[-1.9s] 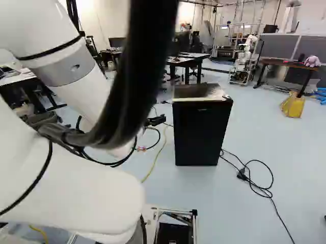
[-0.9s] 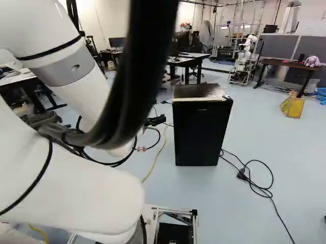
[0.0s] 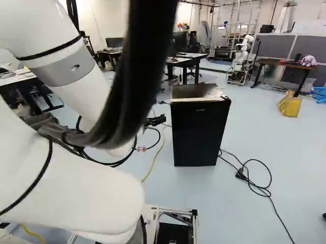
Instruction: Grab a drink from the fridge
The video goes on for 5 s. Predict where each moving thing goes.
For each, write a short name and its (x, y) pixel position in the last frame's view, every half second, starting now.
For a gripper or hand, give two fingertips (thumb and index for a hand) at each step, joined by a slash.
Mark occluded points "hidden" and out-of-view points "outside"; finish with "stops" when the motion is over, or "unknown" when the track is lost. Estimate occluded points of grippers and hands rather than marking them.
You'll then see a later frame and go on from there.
black gripper with orange fingertips: (166, 118)/(154, 102) (166, 118)/(154, 102) (166, 118)/(154, 102) (166, 118)/(154, 102) (166, 118)/(154, 102) (165, 118)/(156, 101) (167, 118)/(158, 101) (169, 118)/(160, 103) (172, 118)/(162, 104) (176, 119)/(163, 106) (178, 118)/(164, 106)

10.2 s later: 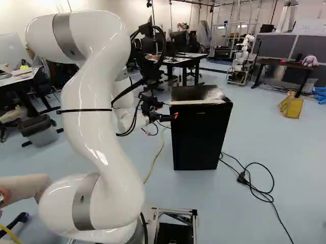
black mini fridge door: (199, 136) (199, 136) (199, 136) (199, 136) (199, 137) (200, 139) (200, 141) (201, 143) stops
black gripper with orange fingertips: (177, 114)/(163, 104) (180, 115)/(166, 105) (182, 115)/(169, 105) (184, 115)/(170, 105) (185, 116)/(172, 106) (186, 117)/(173, 107) (186, 119)/(173, 109) (186, 121)/(173, 111) (188, 125)/(173, 114) (189, 128)/(174, 117) (193, 133)/(177, 121)

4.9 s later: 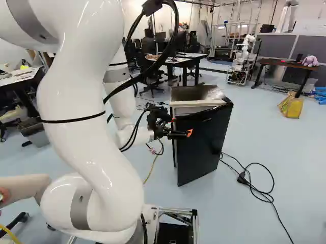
black mini fridge door: (202, 144) (204, 146) (207, 149) (209, 152) (211, 153) (211, 153) (212, 154) (217, 155) (221, 157) (227, 158) (235, 159)
silver game controller: (0, 199) (0, 199) (0, 199) (0, 198) (1, 193) (3, 189) (7, 185) (9, 185) (11, 184) stops
black gripper with orange fingertips: (192, 131)/(176, 120) (197, 139)/(181, 124) (203, 149)/(188, 130) (207, 156)/(193, 135) (206, 157)/(192, 137) (207, 156)/(193, 137) (212, 154)/(198, 135) (223, 156)/(210, 135) (233, 158)/(221, 135) (244, 161)/(234, 136) (256, 163)/(247, 137)
human hand on the left: outside outside outside outside outside (1, 191)/(10, 195) (2, 187)/(15, 191) (4, 186)/(16, 191) (6, 185)/(18, 190) stops
human hand on the right: (1, 194)/(6, 200) (1, 194)/(6, 200) (1, 194)/(6, 200) (0, 192)/(7, 198) (0, 188)/(9, 191) (1, 184)/(13, 185) (2, 182)/(19, 182) (4, 181)/(21, 182) (6, 181)/(22, 181) stops

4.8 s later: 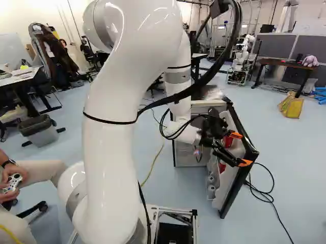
black mini fridge door: (232, 159) (239, 158) (246, 158) (253, 158) stops
silver game controller: (12, 184) (12, 184) (12, 184) (12, 184) (11, 184) (10, 184) (7, 189) (6, 194) (14, 196) (22, 199) (23, 198)
black gripper with orange fingertips: (252, 162)/(242, 137) (263, 163)/(255, 137) (273, 164)/(267, 137) (284, 165)/(280, 138) (284, 161)/(274, 134) (284, 156)/(269, 131) (275, 149)/(259, 129) (263, 141)/(248, 128) (249, 135)/(239, 123) (235, 128)/(230, 118) (226, 127)/(218, 117)
human hand on the left: (8, 185)/(19, 190) (8, 185)/(19, 190) (8, 185)/(19, 190) (8, 185)/(19, 190) (7, 184)/(18, 190) (7, 184)/(17, 190) (4, 189)/(13, 196) (2, 195)/(11, 202) (10, 196)/(21, 204) (18, 197)/(30, 205) (18, 197)/(32, 205)
human hand on the right: (6, 181)/(23, 181) (6, 181)/(23, 181) (6, 181)/(23, 181) (7, 181)/(23, 181) (6, 180)/(23, 181) (5, 180)/(22, 182) (3, 183)/(19, 186) (3, 187)/(17, 190) (12, 190)/(26, 192) (21, 194)/(36, 193) (22, 194)/(36, 193)

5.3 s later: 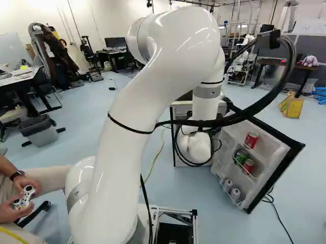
silver game controller: (23, 198) (22, 200) (21, 202) (22, 202) (26, 202) (36, 199) (47, 196) (56, 193) hidden hidden hidden
black gripper with orange fingertips: (220, 127)/(211, 116) (209, 124)/(196, 120) (199, 122)/(184, 124) (197, 123)/(182, 126) stops
human hand on the left: (19, 197)/(33, 204) (16, 200)/(31, 207) (15, 203)/(29, 209) (16, 203)/(31, 209) (20, 203)/(34, 209) (31, 200)/(44, 206) (43, 198)/(55, 202) (53, 195)/(65, 199) (59, 194)/(69, 199) (64, 194)/(72, 199) (64, 194)/(73, 199)
human hand on the right: (22, 194)/(37, 192) (20, 195)/(35, 195) (19, 196)/(34, 197) (21, 196)/(35, 196) (23, 196)/(38, 196) (33, 193)/(47, 192) (43, 190)/(56, 187) (52, 188)/(64, 184) (57, 188)/(69, 185) (61, 188)/(72, 185) (62, 189)/(72, 185)

